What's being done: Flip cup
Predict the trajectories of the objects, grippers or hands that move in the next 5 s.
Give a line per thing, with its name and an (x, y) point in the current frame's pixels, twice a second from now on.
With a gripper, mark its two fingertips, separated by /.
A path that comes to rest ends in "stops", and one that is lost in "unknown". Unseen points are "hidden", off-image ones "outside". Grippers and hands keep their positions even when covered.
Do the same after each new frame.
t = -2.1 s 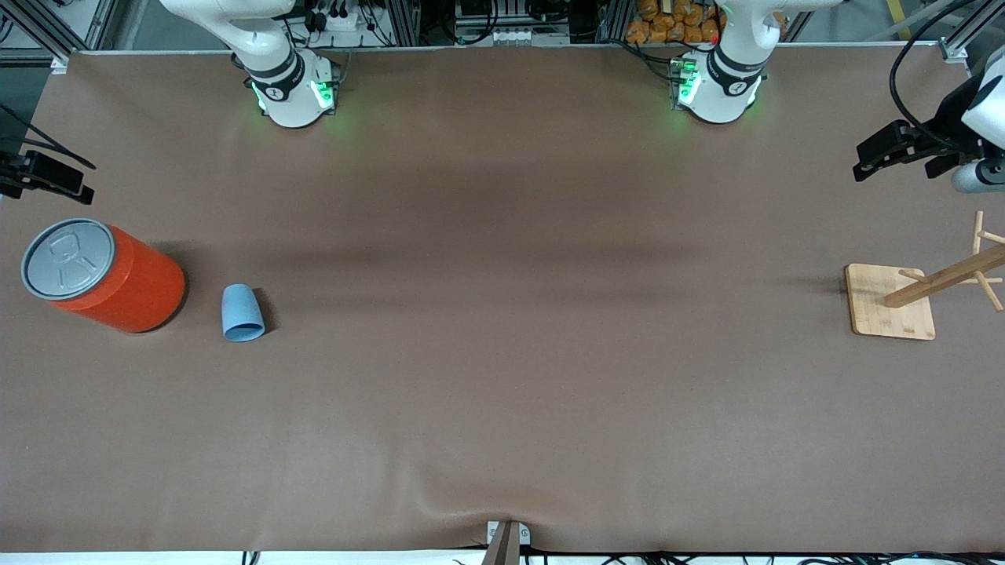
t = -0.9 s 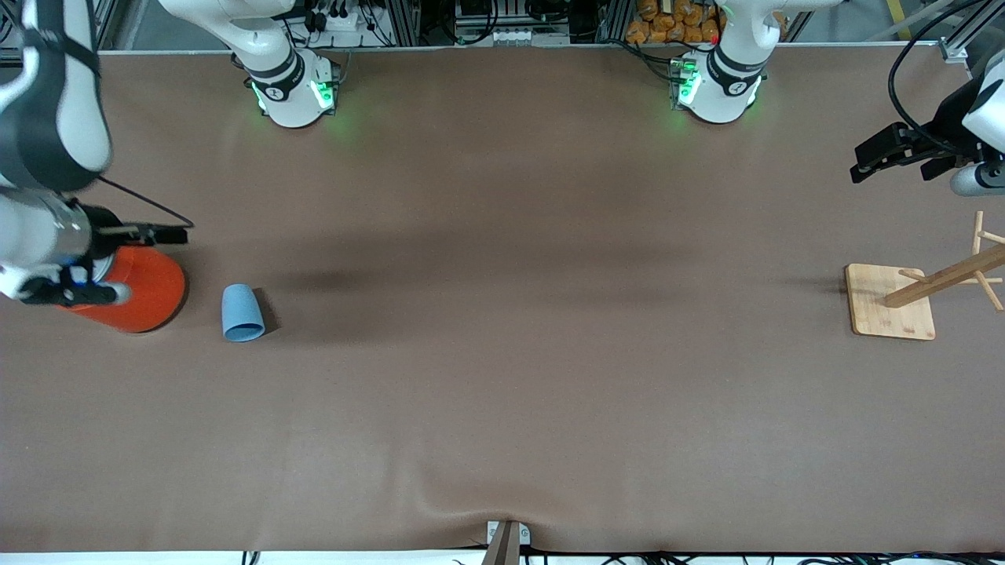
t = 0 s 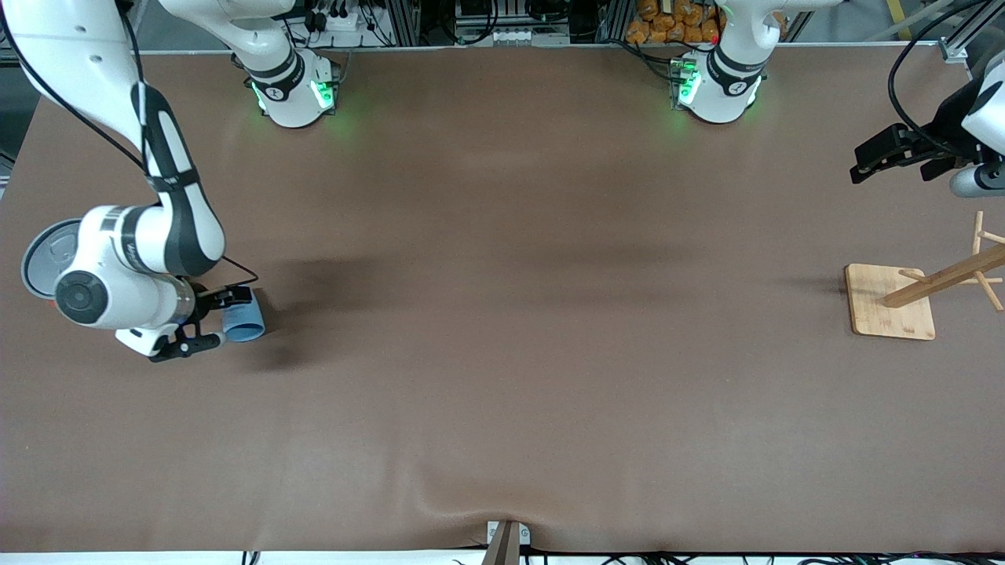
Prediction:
light blue cup: (242, 312) (244, 319) (246, 326) (325, 332) (430, 304) (483, 293) (495, 297) (501, 305) (502, 320) (502, 333) (502, 336)
robot's left gripper: (855, 178)/(920, 175) (855, 179)/(919, 175) (854, 179)/(919, 176) (854, 179)/(918, 176) (853, 180)/(917, 177) (853, 181)/(917, 177) (851, 182)/(916, 179) (851, 182)/(915, 179) (839, 180)/(900, 179) (760, 217)/(804, 222) (680, 284)/(714, 284)
robot's right gripper: (202, 309)/(244, 298) (213, 320)/(251, 306) (225, 327)/(253, 309) (303, 347)/(320, 313) (443, 315)/(441, 282) (485, 313)/(480, 283) (500, 314)/(491, 284) (493, 320)/(488, 284) (467, 308)/(476, 268) (344, 341)/(378, 299) (246, 343)/(297, 304)

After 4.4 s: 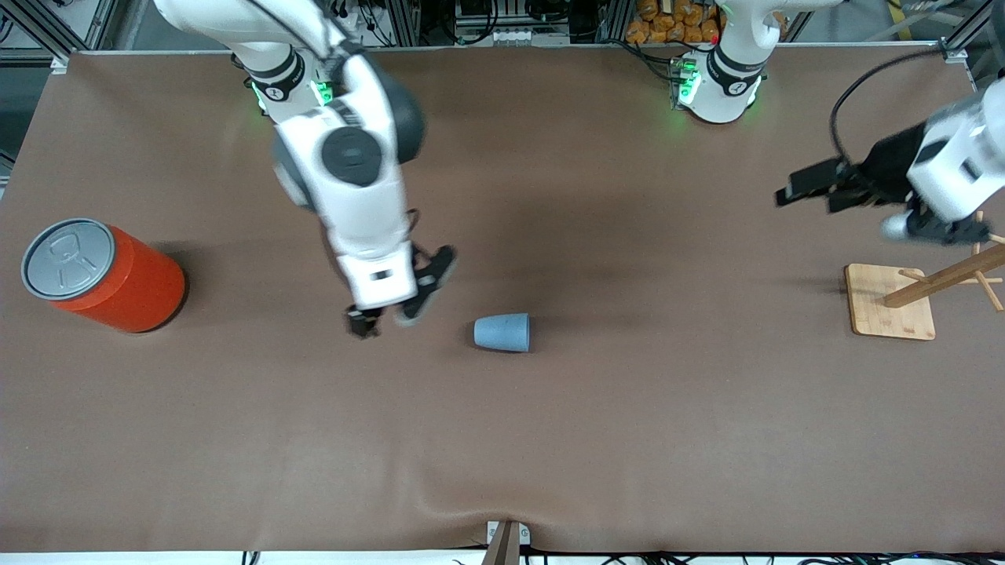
light blue cup: (502, 333) (502, 336) (502, 339) (502, 342) (502, 342) (502, 342) (502, 342) (502, 342) (502, 342) (506, 347) (546, 344)
robot's left gripper: (778, 201)/(826, 207) (693, 278)/(727, 278) (635, 305)/(665, 306) (611, 313)/(632, 321) (558, 318)/(579, 327) (541, 328)/(563, 337) (519, 330)/(542, 340) (504, 327)/(524, 336) (500, 332)/(514, 338) (505, 341)/(506, 342) (502, 344)/(503, 345)
robot's right gripper: (374, 332)/(403, 290) (251, 348)/(300, 308) (181, 317)/(243, 289) (91, 271)/(157, 253) (69, 214)/(133, 208) (69, 196)/(131, 196) (70, 186)/(132, 190) (61, 186)/(123, 191) stops

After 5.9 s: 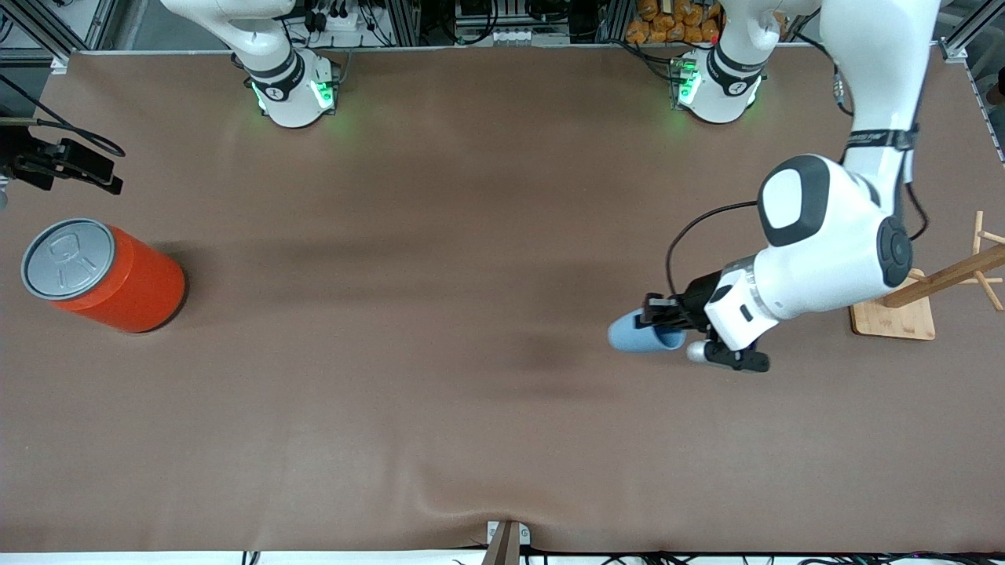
light blue cup: (645, 333) (719, 325) (731, 306) (729, 297) stops
robot's left gripper: (637, 323)/(639, 324) (711, 317)/(713, 317) (720, 299)/(722, 299) (717, 292)/(720, 292) (706, 291)/(732, 293) (713, 291)/(759, 294) (738, 300)/(790, 303) (775, 301)/(830, 302) (804, 261)/(864, 261) (884, 173)/(952, 168) (870, 187)/(936, 184)

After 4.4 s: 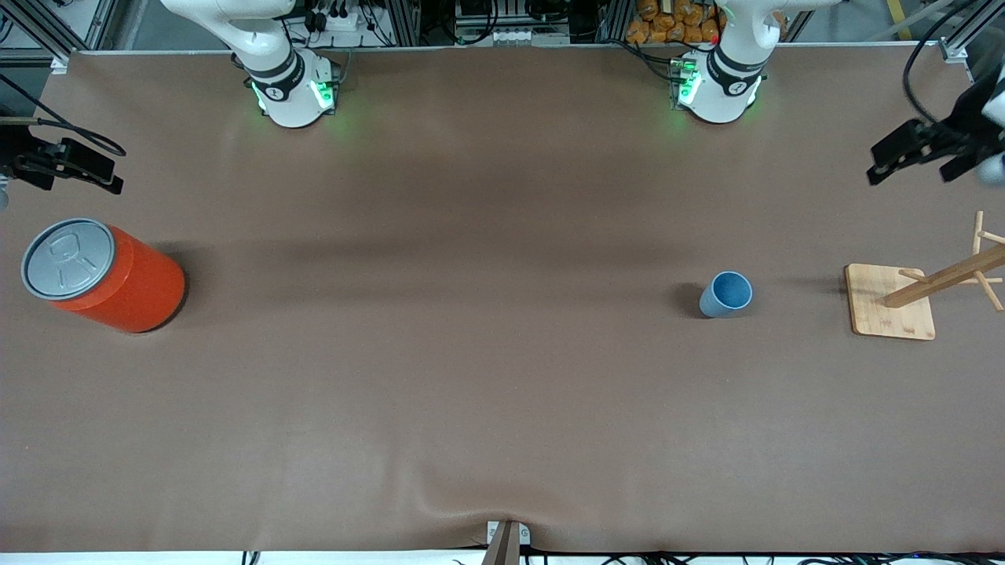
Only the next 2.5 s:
robot's left gripper: (874, 179)/(942, 175) (873, 183)/(940, 179) (863, 194)/(928, 191) (863, 192)/(928, 188) (880, 193)/(944, 187) (879, 193)/(944, 187)

